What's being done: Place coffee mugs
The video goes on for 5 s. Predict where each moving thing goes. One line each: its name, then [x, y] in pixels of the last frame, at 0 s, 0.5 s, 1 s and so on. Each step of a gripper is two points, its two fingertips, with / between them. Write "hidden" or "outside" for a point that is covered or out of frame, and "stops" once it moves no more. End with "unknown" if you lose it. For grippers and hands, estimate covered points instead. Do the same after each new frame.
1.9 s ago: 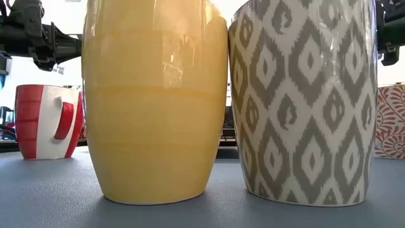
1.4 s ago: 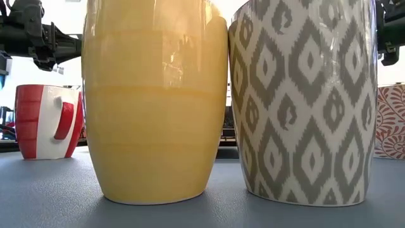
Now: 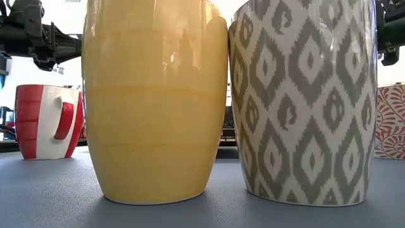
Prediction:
left gripper: [120, 48]/[113, 51] [120, 48]/[113, 51] [120, 48]/[113, 51] [120, 48]/[113, 51] [120, 48]/[113, 51] [120, 48]/[113, 50] [121, 33]/[113, 37] [122, 21]/[115, 25] outside outside outside
right gripper: [320, 46]/[328, 48] [320, 46]/[328, 48] [320, 46]/[328, 48] [319, 46]/[327, 48] [317, 45]/[326, 47] [312, 41]/[321, 43] [308, 31]/[317, 33] outside outside outside outside

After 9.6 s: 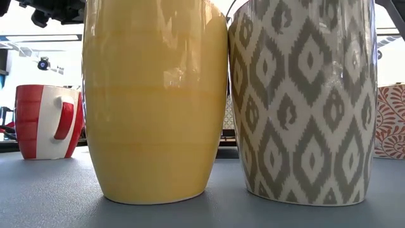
left gripper: outside outside outside outside outside [139, 71]/[131, 74] [127, 82]/[117, 85] outside outside outside outside
right gripper: [233, 101]/[240, 101] [233, 101]/[240, 101] [230, 103]/[239, 103] [230, 104]/[239, 104] [234, 99]/[244, 99] [237, 95]/[248, 95] outside outside outside outside outside

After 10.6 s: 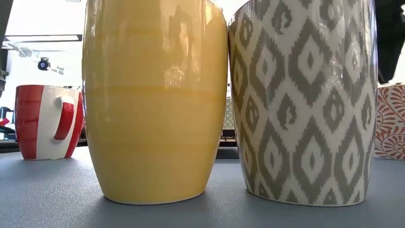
red floral patterned mug: [397, 122] [397, 122] [397, 122] [397, 122] hidden hidden [233, 110] [230, 110] stops
right gripper: [382, 84]/[387, 82] [385, 90]/[395, 89] [386, 93]/[392, 91] [392, 98]/[396, 94] outside outside [237, 89]/[244, 89] [233, 94]/[239, 94] stops

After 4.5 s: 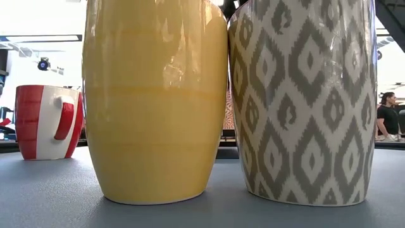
right gripper: [233, 94]/[239, 94] [233, 94]/[239, 94] [233, 95]/[239, 95] [232, 95]/[239, 95] [230, 96]/[238, 96] [231, 95]/[238, 95] [231, 95]/[239, 95] [229, 97]/[239, 97] [229, 99]/[239, 99] [230, 92]/[240, 92] [237, 70]/[248, 70]

